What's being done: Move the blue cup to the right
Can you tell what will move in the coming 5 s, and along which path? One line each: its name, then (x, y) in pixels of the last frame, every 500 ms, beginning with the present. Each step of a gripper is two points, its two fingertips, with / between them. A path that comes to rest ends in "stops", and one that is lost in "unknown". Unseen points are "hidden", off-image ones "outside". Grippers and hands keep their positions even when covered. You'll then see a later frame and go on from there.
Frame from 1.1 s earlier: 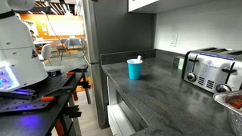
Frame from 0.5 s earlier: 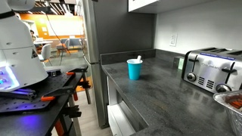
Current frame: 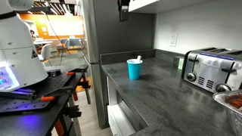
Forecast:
blue plastic cup: (134, 69) (134, 69) (134, 69) (134, 69) (136, 69) (140, 68) (146, 69) (152, 71) (159, 74) (159, 76) (159, 76)
gripper: (125, 20)/(122, 21) (136, 45)/(133, 42) (139, 62)/(137, 56) (137, 72)/(134, 65) (138, 73)/(136, 69) (139, 70)/(139, 70) (151, 70)/(151, 70) (159, 73)/(159, 73) (160, 78)/(160, 77) (163, 79)/(161, 73) (165, 74)/(162, 64)

